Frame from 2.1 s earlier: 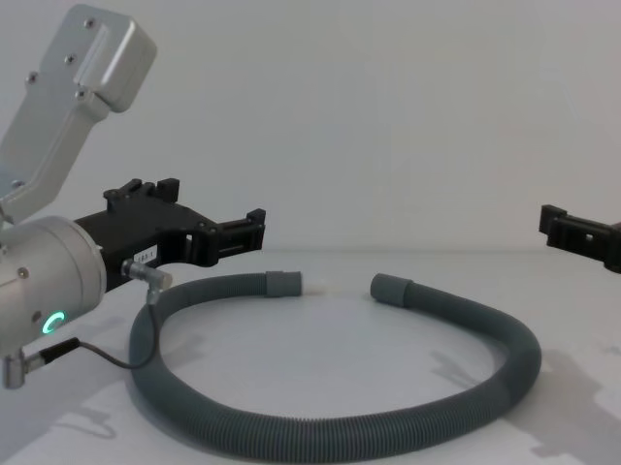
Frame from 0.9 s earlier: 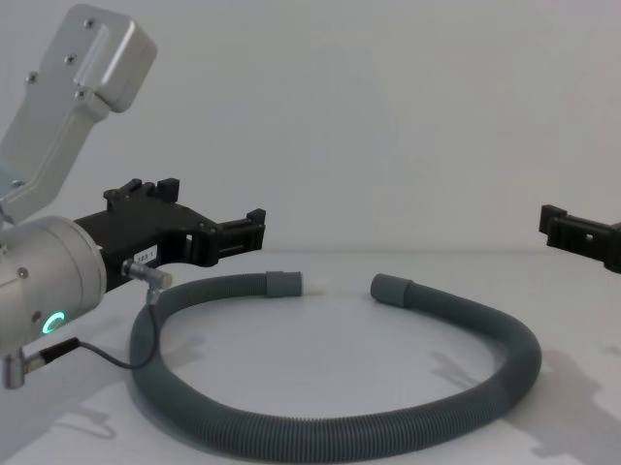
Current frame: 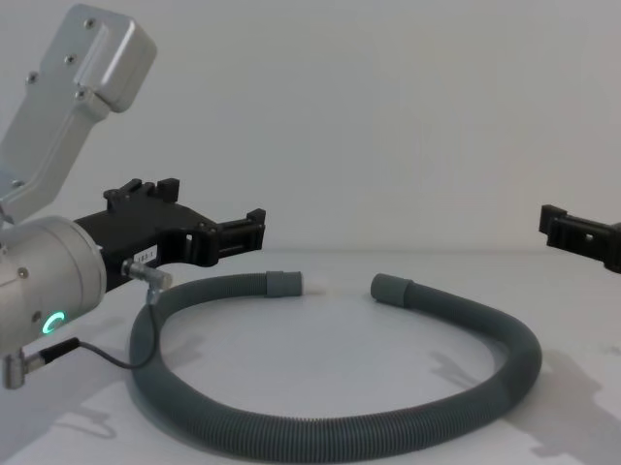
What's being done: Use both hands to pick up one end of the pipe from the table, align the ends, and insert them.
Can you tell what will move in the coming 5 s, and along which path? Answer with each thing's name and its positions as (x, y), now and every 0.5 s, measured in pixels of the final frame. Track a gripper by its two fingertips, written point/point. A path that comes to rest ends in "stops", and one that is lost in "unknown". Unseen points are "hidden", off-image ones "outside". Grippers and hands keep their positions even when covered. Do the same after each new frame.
robot's left gripper: (181, 184)/(262, 216) (181, 184)/(262, 216) (188, 184)/(265, 213) (192, 182)/(259, 208) (195, 182)/(251, 210) (192, 200)/(239, 227) (192, 211)/(236, 235) (187, 229)/(228, 252) (188, 242)/(229, 265) (192, 253)/(232, 276) (196, 267)/(235, 287)

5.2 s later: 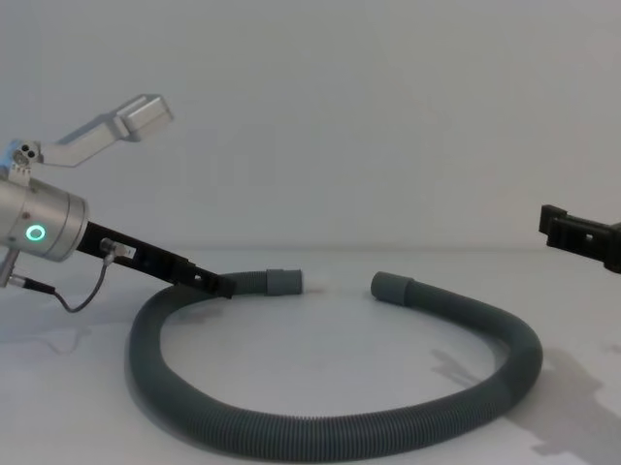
robot's left gripper: (196, 270)/(234, 290) (194, 269)/(232, 289) (197, 272)/(235, 292) (198, 273)/(236, 293) (202, 276)/(234, 292) (210, 280)/(224, 287) (211, 280)/(221, 286) (214, 278)/(224, 284) (221, 268)/(231, 274) stops

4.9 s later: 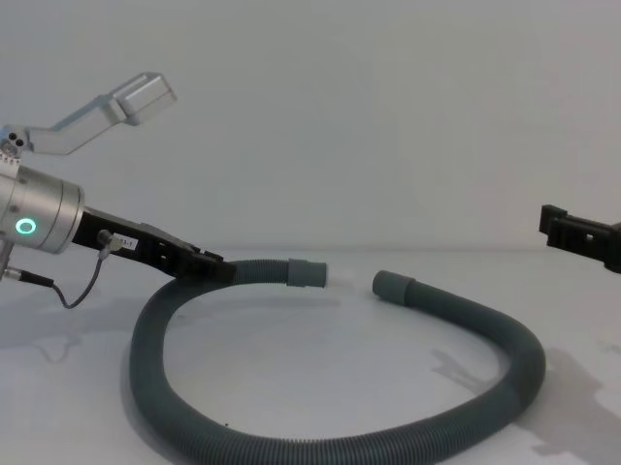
robot's right gripper: (540, 213)/outside (500, 190)/(585, 169) (440, 169)/(517, 133) (425, 187)/(492, 144) (423, 232)/(490, 195) (428, 274)/(496, 245) (425, 292)/(494, 266) (418, 303)/(485, 277) (422, 305)/(490, 284) (428, 309)/(496, 291) (431, 316)/(497, 296)

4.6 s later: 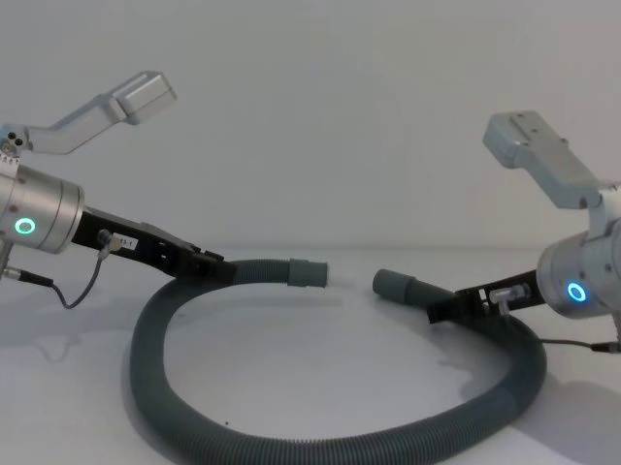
robot's right gripper: (429, 311)/(497, 293) (432, 316)/(497, 297) (434, 317)/(494, 299) (433, 320)/(499, 299) (433, 320)/(498, 300) (434, 319)/(495, 301) (437, 319)/(492, 302) (440, 318)/(489, 303) (444, 316)/(486, 303) (448, 316)/(483, 305) (452, 314)/(479, 306)

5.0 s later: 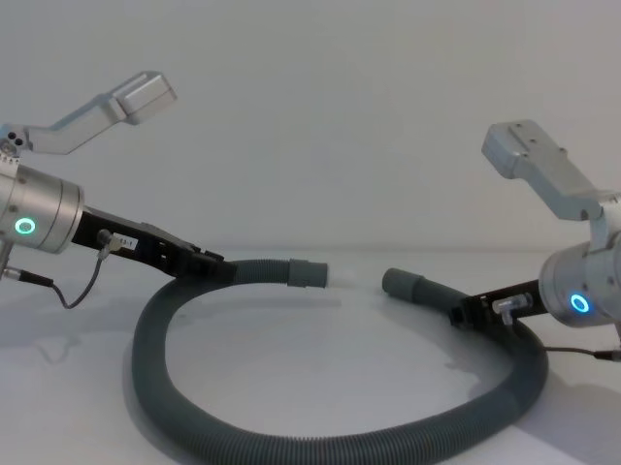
gray corrugated hose: (341, 372) (341, 372) (341, 372) (341, 372) (336, 369) (336, 356) (339, 356) (341, 356) (339, 352) (340, 355) (345, 360)
robot's left gripper: (223, 263)/(233, 271) (223, 263)/(233, 271) (223, 263)/(233, 271) (223, 263)/(233, 271) (223, 263)/(233, 271) (223, 263)/(233, 271) (220, 253)/(230, 260) (223, 232)/(231, 240) (237, 200)/(244, 210) (224, 197)/(230, 207) (200, 210)/(206, 221)
robot's right gripper: (452, 314)/(479, 306) (455, 313)/(477, 306) (456, 313)/(476, 307) (457, 312)/(476, 306) (455, 298)/(474, 293) (454, 266)/(471, 261) (458, 260)/(475, 253) (455, 281)/(470, 270) (455, 288)/(469, 276) (465, 289)/(480, 277) (487, 281)/(501, 269)

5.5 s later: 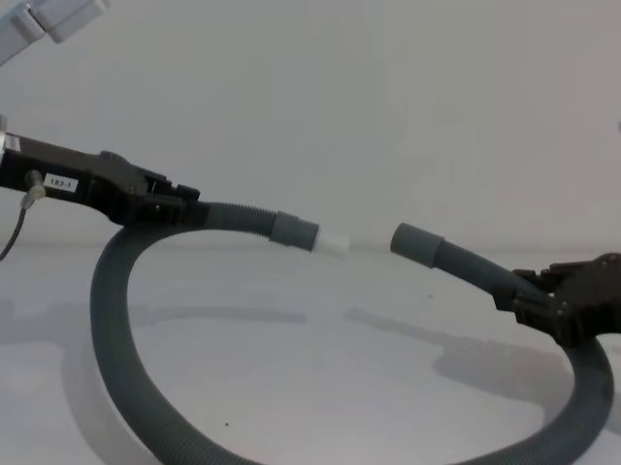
gray corrugated hose: (351, 363) (356, 354) (360, 346) (363, 339) (368, 338) (373, 336) (379, 334) (382, 333) (381, 334) (377, 333) (376, 334)
robot's left gripper: (200, 199)/(207, 210) (215, 168)/(223, 179) (221, 158)/(229, 170) (224, 146)/(231, 158) (229, 139)/(236, 151) (229, 141)/(236, 153) (238, 141)/(244, 153) (242, 141)/(248, 153) (238, 140)/(245, 152) (236, 140)/(242, 152) (233, 142)/(239, 154)
robot's right gripper: (494, 294)/(507, 281) (487, 299)/(500, 285) (492, 279)/(505, 266) (501, 269)/(514, 256) (507, 269)/(519, 256) (516, 266)/(528, 253) (521, 259)/(533, 247) (522, 260)/(534, 247) (520, 266)/(531, 252) (516, 266)/(528, 253) (513, 269)/(524, 256)

